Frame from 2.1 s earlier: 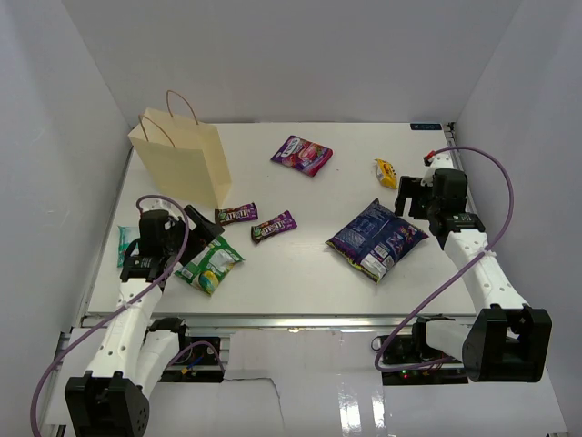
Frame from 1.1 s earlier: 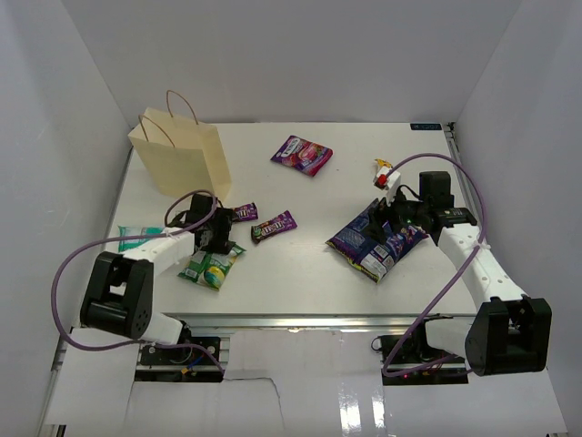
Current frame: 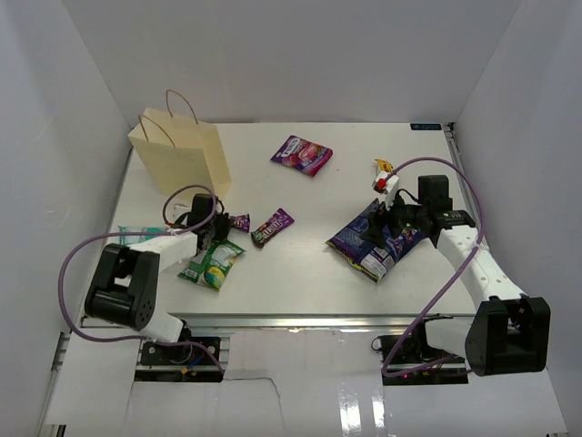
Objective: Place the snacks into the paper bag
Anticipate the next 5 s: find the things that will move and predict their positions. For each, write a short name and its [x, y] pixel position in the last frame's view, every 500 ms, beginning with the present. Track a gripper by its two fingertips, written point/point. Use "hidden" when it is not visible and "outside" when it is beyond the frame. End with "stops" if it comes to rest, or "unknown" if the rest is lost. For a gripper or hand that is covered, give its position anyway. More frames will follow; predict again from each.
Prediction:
purple M&M's packet: [230, 222] [218, 168] [201, 112] [182, 118] hidden hidden hidden hidden hidden hidden hidden
robot's left gripper: [230, 222]/[230, 222] [225, 183]/[225, 182] [200, 113]/[200, 113] [177, 119]/[178, 118] [169, 126]/[182, 109] [177, 142]/[198, 135] [205, 257]/[224, 243] [214, 263]/[238, 257] [213, 254]/[235, 251] [209, 247]/[235, 252] [216, 246]/[218, 246]
robot's right gripper: [360, 235]/[375, 215] [360, 235]/[374, 216] [360, 236]/[373, 216] [360, 236]/[374, 216] [359, 236]/[374, 216] [354, 243]/[365, 222] [352, 246]/[366, 228] stops

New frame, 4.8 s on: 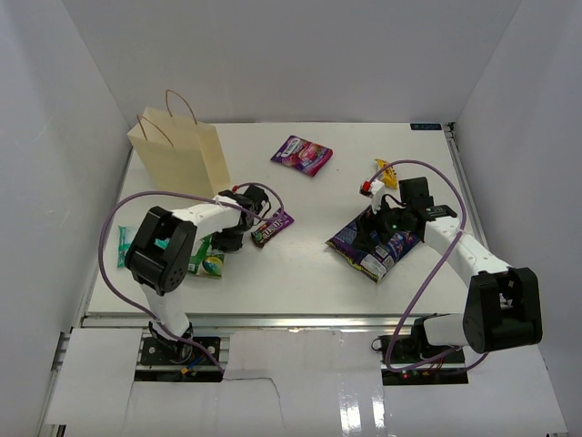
green and yellow candy bag: [209, 253] [227, 233] [238, 168] [202, 103] [184, 118] [182, 143] hidden hidden hidden hidden hidden
teal candy bag: [144, 247] [144, 247] [144, 247] [144, 247] [144, 247] [144, 247] [144, 247] [144, 247] [144, 247] [142, 247] [164, 239]
robot's left gripper: [213, 247]/[223, 250] [230, 217]/[231, 217] [237, 146]/[238, 145] [182, 90]/[184, 89] [163, 98]/[164, 97] [150, 107]/[177, 95] [130, 175]/[153, 155] [159, 263]/[182, 242] [149, 256]/[175, 245] [148, 245]/[159, 241] [177, 230]/[177, 230]

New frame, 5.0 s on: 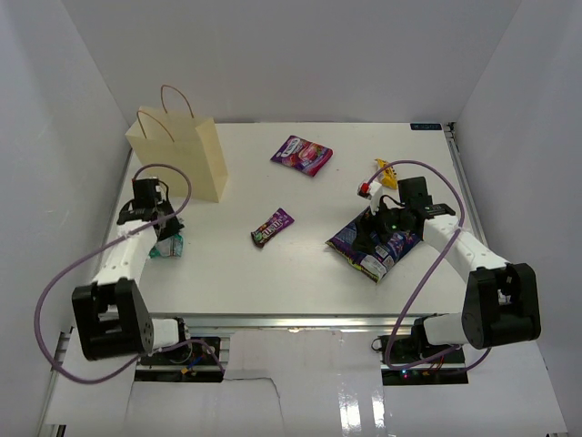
teal candy bag: [161, 241] [194, 212] [189, 122] [174, 113] [185, 142] stops
purple and pink Fox's candy bag: [302, 156] [302, 156] [302, 156] [302, 156] [302, 156] [302, 156] [299, 155] [300, 161] [274, 128] [212, 91] [187, 95]
robot's left gripper: [175, 231]/[175, 231] [200, 210]/[200, 210] [191, 125]/[191, 125] [179, 109]/[179, 109] [165, 106]/[182, 93] [154, 139]/[181, 131] [154, 180]/[182, 170] [160, 193]/[186, 184] [159, 195]/[186, 187] [140, 195]/[170, 187] [140, 202]/[170, 193]
robot's right gripper: [351, 247]/[364, 230] [350, 243]/[363, 225] [349, 241]/[363, 224] [349, 241]/[363, 224] [335, 210]/[351, 194] [309, 145]/[330, 146] [309, 152]/[330, 156] [312, 159]/[313, 160] [293, 116]/[294, 116] [224, 72]/[225, 71] [207, 98]/[208, 97]

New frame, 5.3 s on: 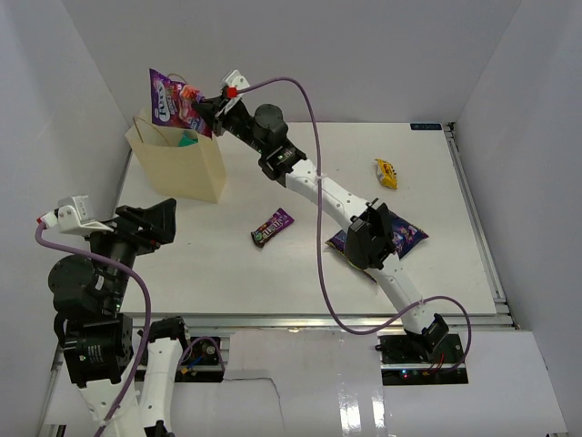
purple and pink Fox's candy bag: [179, 103] [178, 119] [183, 142] stops
large dark blue chip bag: [376, 240] [376, 240] [376, 240] [376, 240] [376, 240] [373, 240] [366, 233] [363, 210] [364, 197] [366, 193] [366, 187]
robot's left gripper: [141, 205]/[171, 196] [142, 208]/[171, 199] [156, 206]/[184, 198] [206, 233]/[223, 221] [267, 245]/[285, 237] [294, 255]/[313, 248] [313, 250]/[332, 245] [317, 234]/[335, 235] [329, 215]/[344, 213] [340, 210]/[353, 205] [340, 200]/[347, 196]
robot's right gripper: [195, 102]/[196, 101] [183, 106]/[200, 90] [188, 124]/[204, 101] [348, 201]/[365, 186] [392, 226]/[414, 221] [384, 235]/[387, 234] [374, 228]/[374, 228] [373, 200]/[373, 200] [371, 186]/[371, 186] [370, 186]/[370, 186] [374, 175]/[374, 175]

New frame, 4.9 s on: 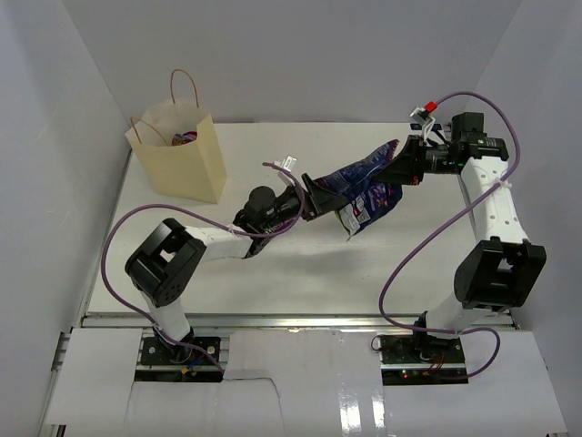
large dark blue chip bag: [365, 188] [369, 187] [357, 194] [313, 186] [242, 133] [175, 110] [169, 119] [171, 124] [170, 128] stops
robot's left gripper: [338, 204]/[347, 199] [349, 195]/[351, 191] [347, 198]/[348, 197] [310, 182]/[312, 181] [227, 113]/[231, 111] [162, 90]/[166, 85] [165, 102]/[169, 98] [163, 108]/[178, 90] [159, 108]/[180, 87] [147, 100]/[165, 75] [144, 104]/[163, 77]
robot's right gripper: [373, 176]/[373, 176] [374, 174]/[374, 173] [372, 184]/[372, 182] [369, 188]/[372, 180] [369, 190]/[373, 181] [367, 197]/[372, 190] [367, 200]/[372, 192] stops

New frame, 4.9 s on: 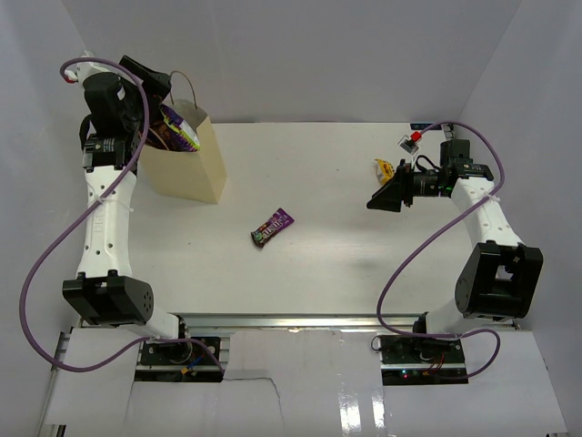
large dark blue chip bag: [170, 130] [170, 132] [172, 134] [174, 133] [178, 126] [178, 114] [180, 114] [184, 114] [184, 114] [187, 121] [185, 128]
robot's left gripper: [146, 102]/[165, 76] [148, 106]/[163, 76] [157, 118]/[171, 88] [169, 129]/[179, 109] [180, 111]/[180, 111] [179, 94]/[179, 94] [181, 92]/[181, 92] [187, 96]/[187, 96] [188, 96]/[188, 96] [193, 112]/[193, 112] [182, 117]/[190, 95]

